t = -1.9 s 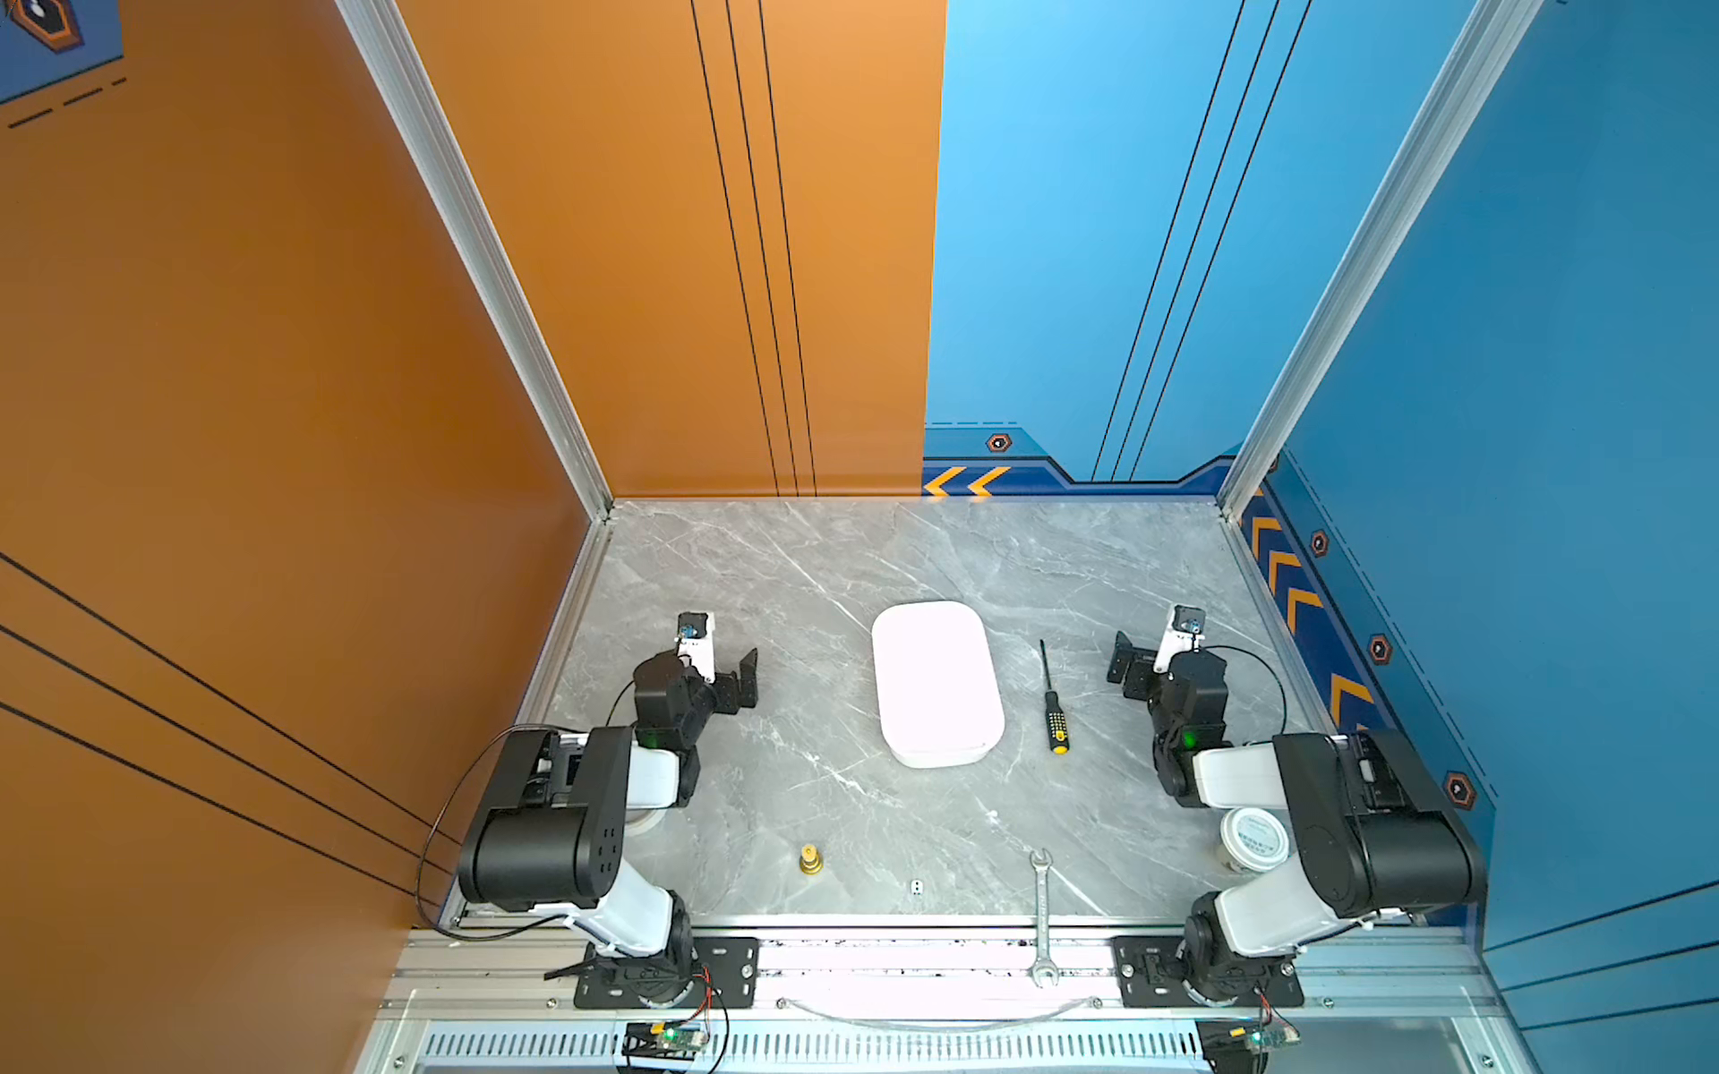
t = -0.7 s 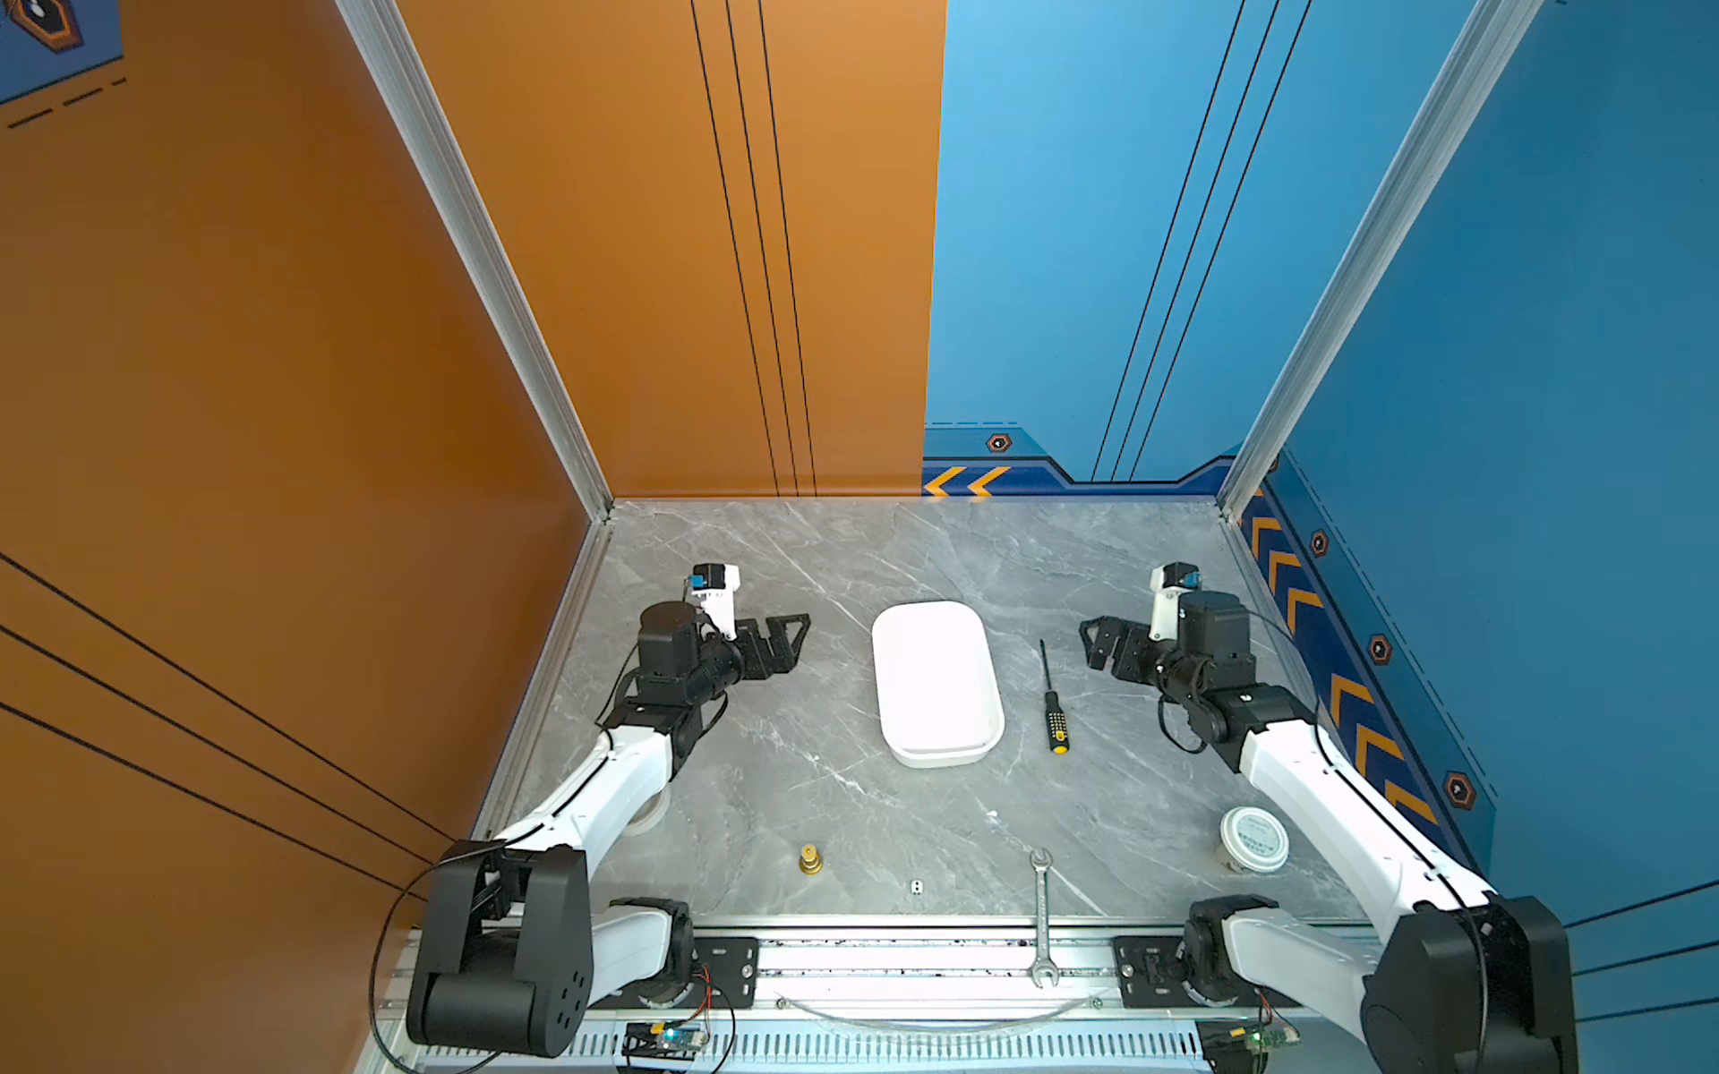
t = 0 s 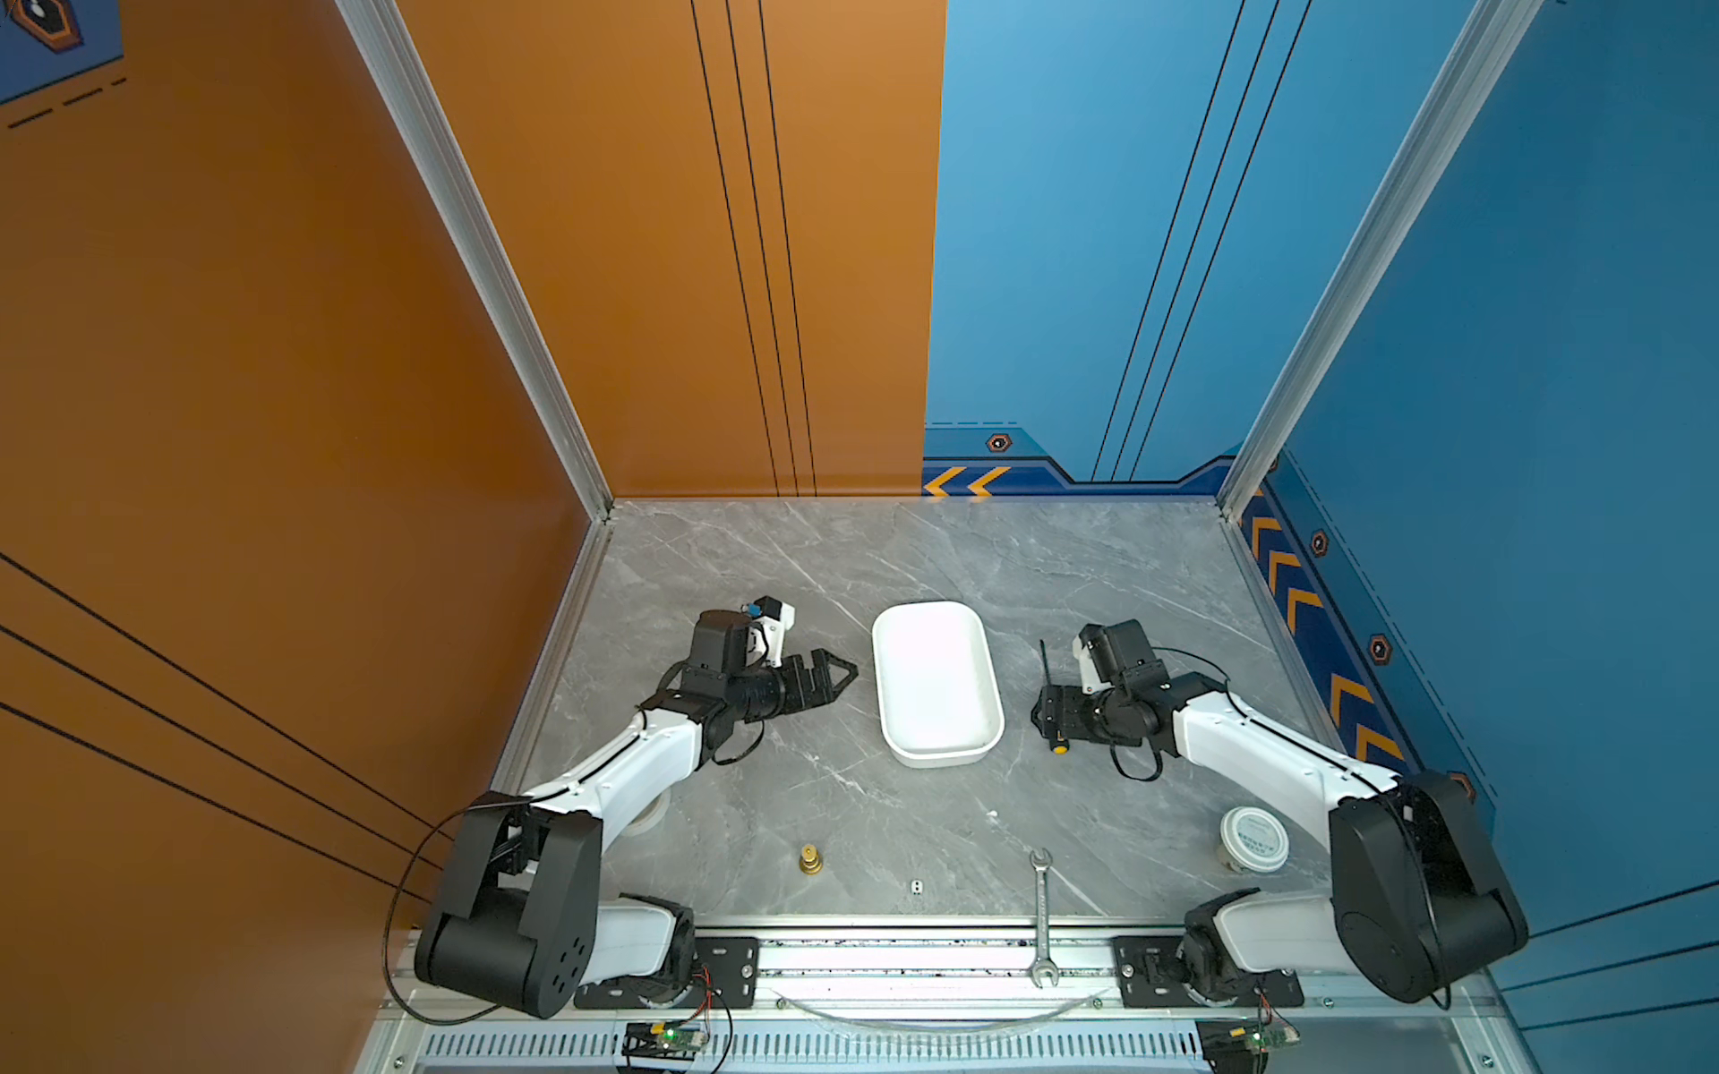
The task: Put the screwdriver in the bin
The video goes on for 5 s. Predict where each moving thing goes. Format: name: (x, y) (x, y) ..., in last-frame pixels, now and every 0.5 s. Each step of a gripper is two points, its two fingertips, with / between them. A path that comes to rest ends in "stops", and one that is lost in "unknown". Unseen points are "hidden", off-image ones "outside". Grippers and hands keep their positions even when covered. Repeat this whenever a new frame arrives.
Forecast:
black and yellow screwdriver: (1053, 706) (1053, 706) (1053, 706) (1053, 706) (1053, 706) (1053, 706) (1049, 685) (1015, 662) (948, 679) (940, 690) (943, 701)
right gripper: (1031, 712)/(1050, 722) (1029, 712)/(1056, 720) (1034, 720)/(1061, 720) (1036, 721)/(1063, 720) (1038, 724)/(1064, 720) (1042, 725)/(1064, 720) (1043, 708)/(1063, 702) (1012, 690)/(1033, 684) (951, 709)/(970, 701) (940, 717)/(959, 709) (940, 725)/(959, 717)

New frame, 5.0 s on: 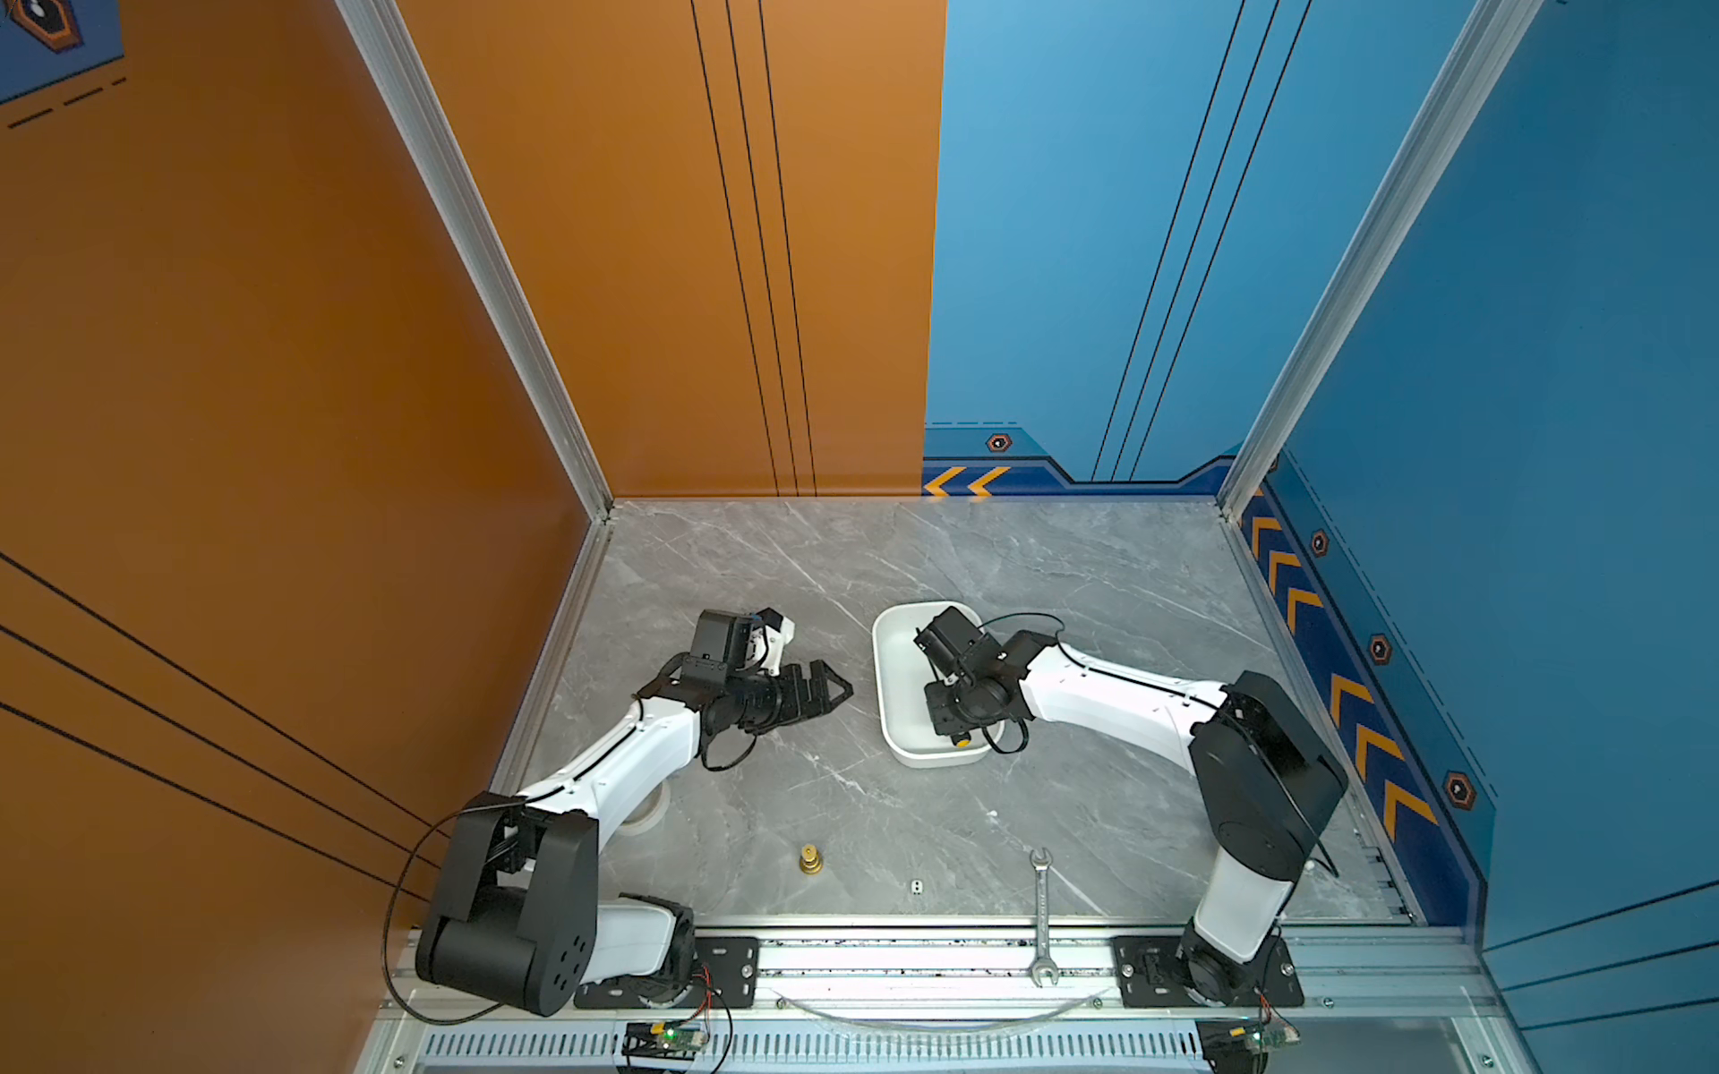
left gripper: (854, 687)/(846, 695) (854, 689)/(846, 697) (854, 690)/(846, 698) (854, 693)/(846, 701) (849, 687)/(841, 698) (820, 659)/(812, 672) (791, 656)/(783, 670) (752, 656)/(746, 672) (750, 646)/(745, 663) (757, 643)/(752, 661) (768, 647)/(763, 663)
right gripper: (940, 725)/(959, 717) (937, 727)/(956, 720) (935, 728)/(954, 722) (929, 728)/(959, 722) (921, 717)/(954, 714) (990, 655)/(1006, 669) (1083, 666)/(1091, 683) (1109, 675)/(1117, 691) (1120, 655)/(1125, 671) stops

